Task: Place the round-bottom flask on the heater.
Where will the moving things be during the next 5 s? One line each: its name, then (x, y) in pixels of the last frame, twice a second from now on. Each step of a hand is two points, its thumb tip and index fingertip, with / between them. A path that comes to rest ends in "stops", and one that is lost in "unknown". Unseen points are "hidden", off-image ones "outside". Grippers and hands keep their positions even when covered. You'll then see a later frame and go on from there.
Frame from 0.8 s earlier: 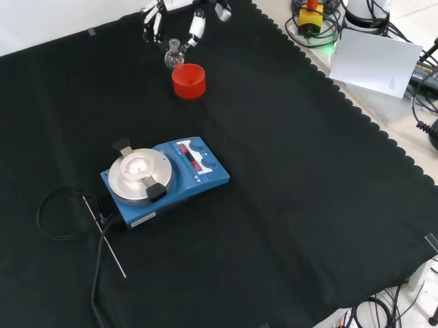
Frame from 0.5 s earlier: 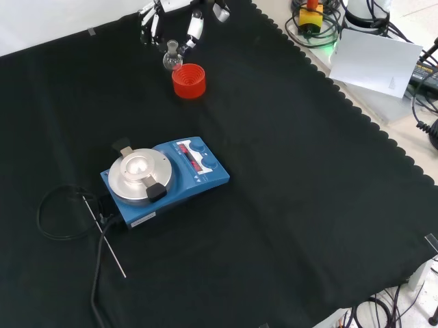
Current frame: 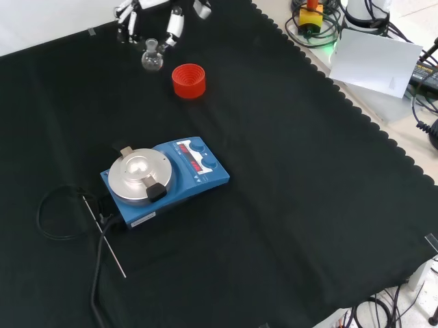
clear glass round-bottom flask: (152, 57) (132, 73) (135, 96) (139, 118) (137, 132) (132, 142) (133, 153) (135, 157) (133, 160) stops
white five-fingered robot hand: (159, 51)/(143, 49) (139, 66)/(123, 65) (143, 90)/(126, 89) (148, 113)/(130, 112) (146, 127)/(128, 126) (141, 136)/(122, 136) (141, 145)/(123, 147) (143, 149)/(126, 151) (141, 151)/(123, 154) (142, 151)/(123, 154) (142, 146)/(107, 150)

